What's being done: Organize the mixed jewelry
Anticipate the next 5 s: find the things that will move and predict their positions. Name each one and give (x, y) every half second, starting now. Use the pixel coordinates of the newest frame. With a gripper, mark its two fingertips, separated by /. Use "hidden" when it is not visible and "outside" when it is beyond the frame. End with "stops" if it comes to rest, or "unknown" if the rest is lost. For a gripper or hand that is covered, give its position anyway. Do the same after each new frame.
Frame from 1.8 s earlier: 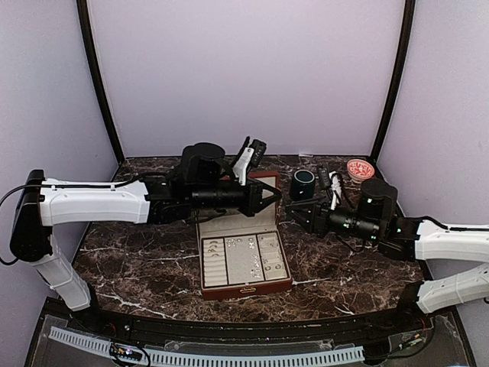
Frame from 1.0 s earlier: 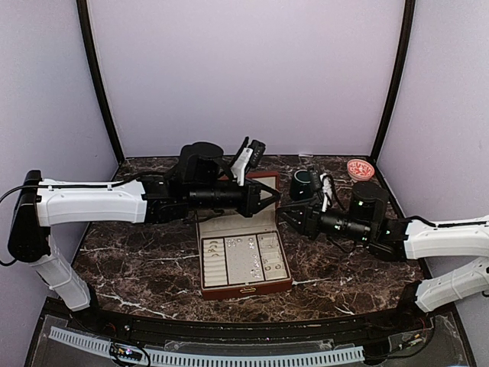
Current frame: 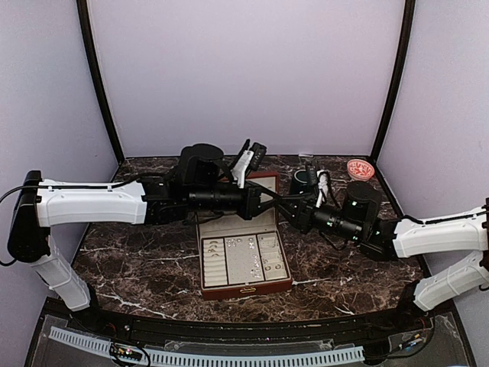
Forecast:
thin chain necklace: (278, 213) (272, 200) (267, 187) (262, 176) (258, 166) (257, 166) (257, 178) (258, 186) (258, 189) stops
robot's left gripper: (279, 198)/(279, 199) (260, 202)/(266, 205) (233, 206)/(242, 214) (235, 202)/(244, 209) (239, 207)/(248, 214) (244, 209)/(253, 215) (244, 208)/(252, 213) (246, 204)/(254, 209) (250, 190)/(257, 194) (252, 188)/(256, 190) (255, 189)/(257, 189)
robot's right gripper: (273, 203)/(277, 200) (274, 189)/(274, 189) (266, 177)/(266, 177) (262, 158)/(262, 158) (257, 150)/(257, 150) (257, 150)/(257, 150) (257, 165)/(257, 165) (259, 169)/(259, 169) (258, 175)/(258, 175) stops

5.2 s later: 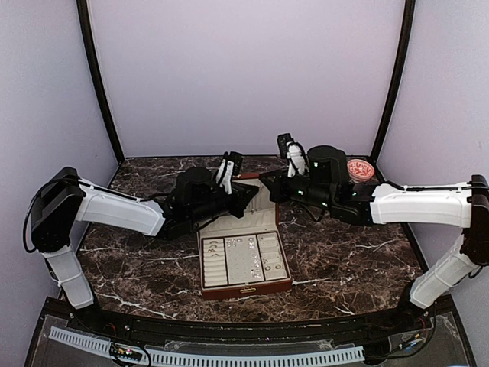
brown leather jewelry box: (241, 236) (241, 236) (241, 236) (241, 236) (241, 236) (241, 235) (241, 235) (241, 235) (241, 235) (241, 237) (246, 259)
robot's left gripper: (256, 188)/(256, 189) (255, 190)/(256, 190) (255, 189)/(255, 189) (254, 187)/(254, 187) (252, 186)/(252, 186) (251, 189)/(252, 189) (245, 196)/(251, 197) (233, 187)/(244, 188) (201, 154)/(216, 152) (204, 185)/(213, 178) (189, 210)/(193, 207)
robot's right gripper: (261, 176)/(261, 176) (266, 182)/(266, 182) (266, 179)/(266, 179) (266, 180)/(266, 180) (265, 180)/(265, 180) (263, 181)/(263, 181) (262, 182)/(264, 182) (263, 178)/(268, 178) (275, 163)/(290, 163) (290, 162)/(308, 162) (299, 175)/(318, 173)

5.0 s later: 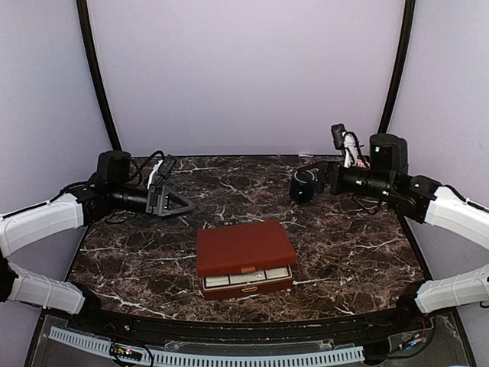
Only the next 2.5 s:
robot's left gripper: (191, 210)/(194, 206) (186, 266)/(201, 265) (195, 272)/(211, 271) (191, 253)/(210, 253) (146, 194)/(166, 188) (94, 217)/(119, 211)
robot's right gripper: (299, 171)/(318, 169) (290, 250)/(309, 245) (286, 265)/(304, 260) (288, 256)/(308, 252) (333, 192)/(354, 197) (381, 199)/(402, 209)

